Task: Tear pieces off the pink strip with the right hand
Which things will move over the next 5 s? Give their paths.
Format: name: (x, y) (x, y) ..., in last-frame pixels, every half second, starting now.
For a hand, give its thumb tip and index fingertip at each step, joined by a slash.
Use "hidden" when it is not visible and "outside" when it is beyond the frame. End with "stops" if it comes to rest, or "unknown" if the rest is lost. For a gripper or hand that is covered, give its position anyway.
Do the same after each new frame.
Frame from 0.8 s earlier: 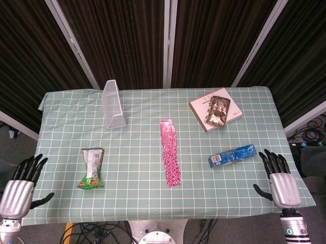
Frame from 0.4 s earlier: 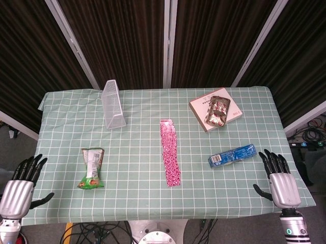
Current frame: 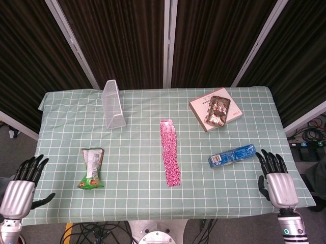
pink patterned card: (173, 177) (173, 177) (173, 177) (173, 177) (173, 177) (173, 176) (174, 176) (181, 174) (191, 172) (199, 172) (199, 172)
left robot hand: (55, 194)/(48, 159) (55, 194)/(49, 159) (55, 194)/(47, 159) (54, 194)/(43, 158) (52, 193)/(41, 158) (52, 193)/(41, 158) (52, 193)/(40, 158) (52, 193)/(40, 158) (53, 193)/(42, 158) (53, 193)/(43, 158) (51, 192)/(39, 157)
right robot hand: (261, 176)/(256, 152) (250, 184)/(242, 156) (225, 188)/(214, 166) (200, 190)/(189, 172) (189, 190)/(179, 175) (188, 190)/(178, 175) (188, 190)/(178, 175) (194, 189)/(185, 175) (202, 188)/(193, 173) (203, 187)/(194, 171) (191, 186)/(181, 171)

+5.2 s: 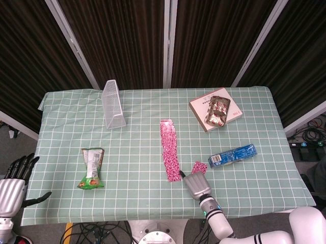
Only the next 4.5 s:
pink patterned card: (173, 172) (171, 172) (170, 173) (168, 176) (165, 177) (164, 177) (159, 180) (153, 181) (147, 181) (146, 181)
left robot hand: (51, 192)/(39, 157) (49, 192)/(37, 157) (48, 192)/(35, 157) (47, 192)/(34, 157) (46, 192)/(33, 157) (45, 192)/(31, 157) (43, 192)/(29, 157) (41, 192)/(25, 157) stops
right robot hand: (189, 186)/(180, 171) (184, 187)/(176, 172) (182, 188)/(173, 174) (179, 191)/(170, 178) (176, 192)/(167, 178) (175, 191)/(166, 176) (170, 192)/(161, 178) (163, 194)/(154, 180) (161, 190)/(151, 176) (165, 186)/(155, 170)

